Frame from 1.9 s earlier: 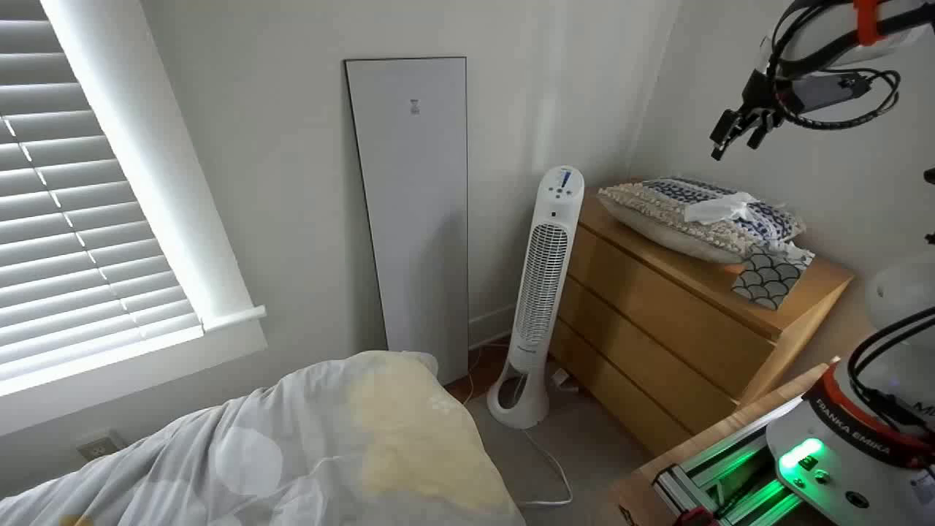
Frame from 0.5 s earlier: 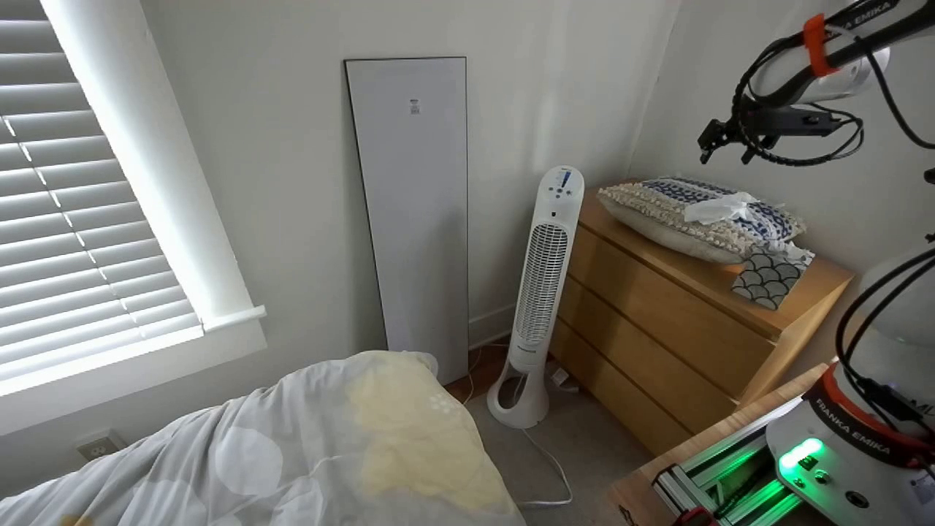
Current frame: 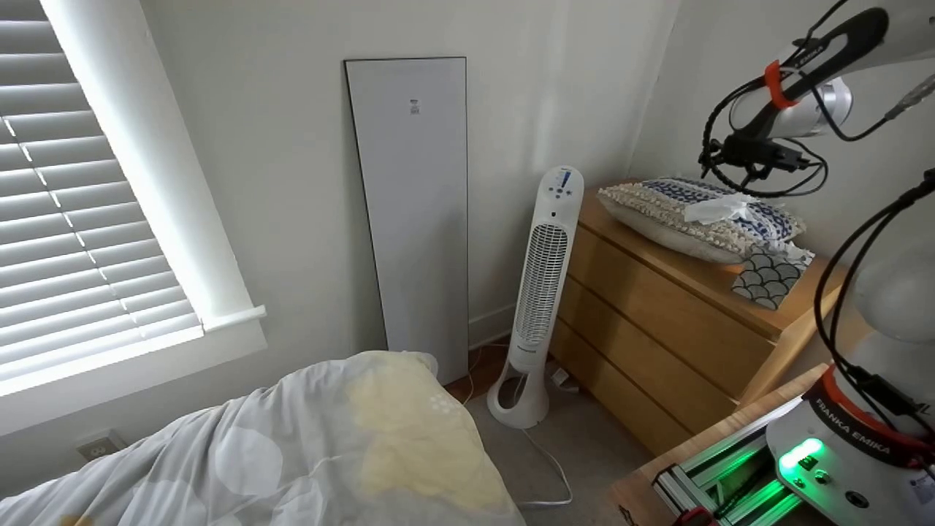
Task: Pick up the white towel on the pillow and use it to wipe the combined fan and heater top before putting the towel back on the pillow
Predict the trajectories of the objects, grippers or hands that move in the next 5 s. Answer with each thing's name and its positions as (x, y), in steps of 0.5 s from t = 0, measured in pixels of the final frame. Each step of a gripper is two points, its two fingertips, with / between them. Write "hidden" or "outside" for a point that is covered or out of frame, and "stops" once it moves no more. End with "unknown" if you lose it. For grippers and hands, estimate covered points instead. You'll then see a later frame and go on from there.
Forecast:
white towel: (719, 209) (719, 209) (715, 209) (709, 207) (728, 200) (760, 191) (790, 188) (744, 176) (700, 169) (668, 169) (636, 170)
gripper: (740, 185)/(704, 177) (742, 200)/(710, 185) (734, 214)/(716, 202) (715, 214)/(712, 211) (735, 205)/(733, 205) (754, 187)/(753, 187) (783, 186)/(782, 185) (753, 177)/(751, 176) (684, 176)/(683, 175) (652, 172)/(651, 172) (643, 169)/(642, 169)

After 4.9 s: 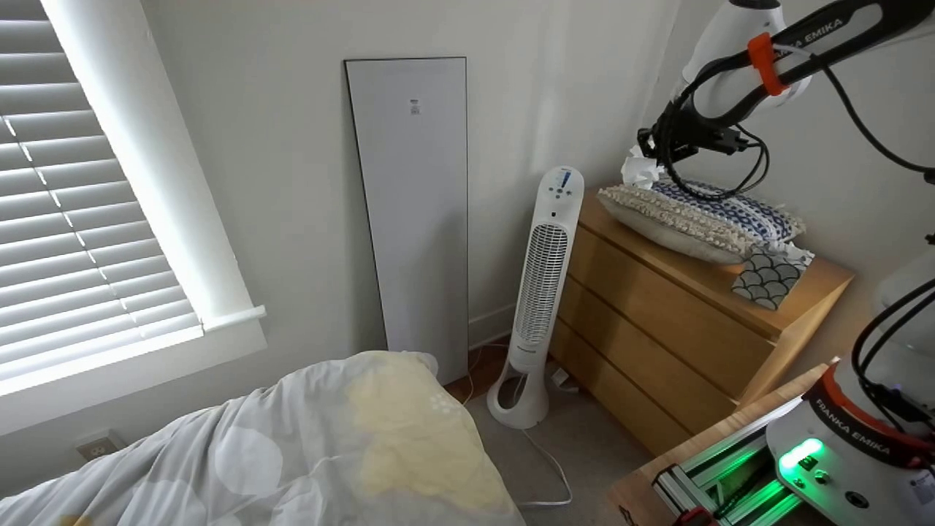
white towel: (640, 169) (609, 176) (579, 183) (569, 185) (572, 179) (568, 177) (562, 176) (562, 175) (564, 177) (562, 176) (552, 172)
gripper: (649, 171)/(648, 170) (601, 176)/(600, 176) (590, 186)/(589, 185) (580, 191)/(579, 190) (584, 185)/(583, 185) (567, 182)/(566, 182) (560, 179)/(559, 179) (565, 180)/(564, 179) (577, 185)/(576, 184) (572, 180)/(571, 179) (557, 174)/(556, 174)

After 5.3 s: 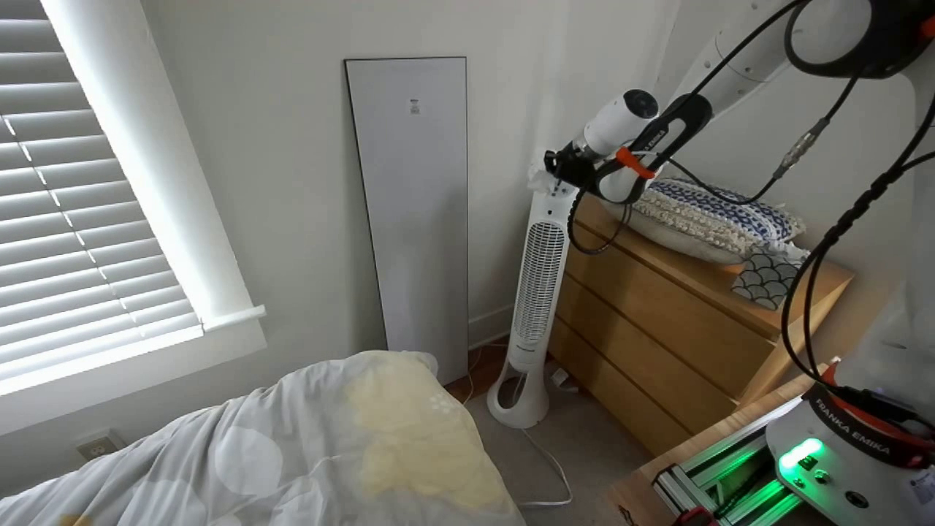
white towel: (546, 178) (566, 177) (577, 177) (577, 172) (569, 169) (556, 169) (551, 173) (558, 177) (563, 175) (559, 170) (560, 165)
white tower fan heater: (536, 297) (548, 295) (555, 295) (554, 295) (547, 295) (538, 297) stops
gripper: (549, 180)/(548, 179) (572, 178)/(571, 177) (590, 181)/(588, 180) (592, 182)/(591, 181) (592, 177)/(591, 176) (570, 168)/(569, 168) (554, 173)/(553, 173) (568, 180)/(567, 179) (584, 181)/(583, 181) (568, 173)/(567, 172) (558, 176)/(557, 175)

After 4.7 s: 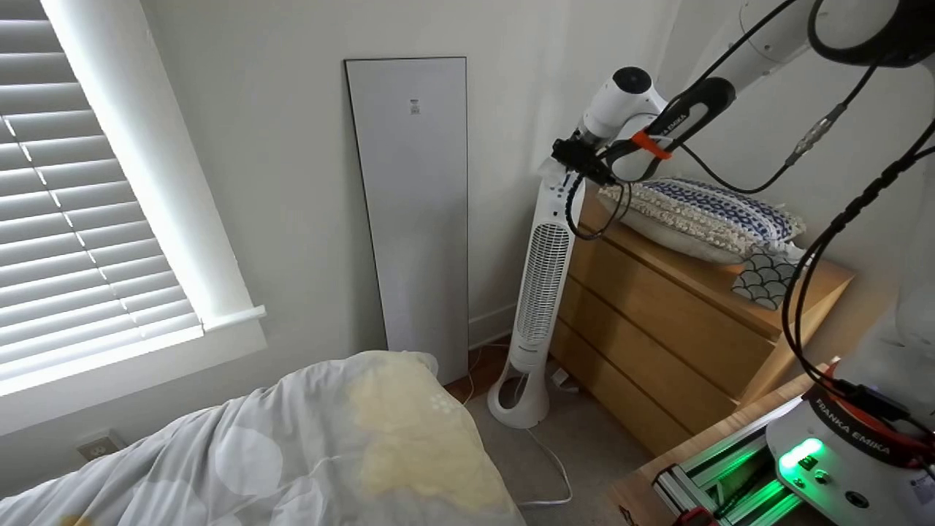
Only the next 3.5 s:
white towel: (557, 169) (562, 163) (567, 157) (612, 129) (656, 142) (685, 169) (680, 188) (678, 190)
gripper: (563, 172)/(562, 172) (560, 179)/(559, 178) (574, 171)/(573, 171) (619, 131)/(618, 130) (661, 144)/(661, 143) (687, 172)/(687, 171) (683, 171)/(673, 158) (650, 161)/(627, 142)

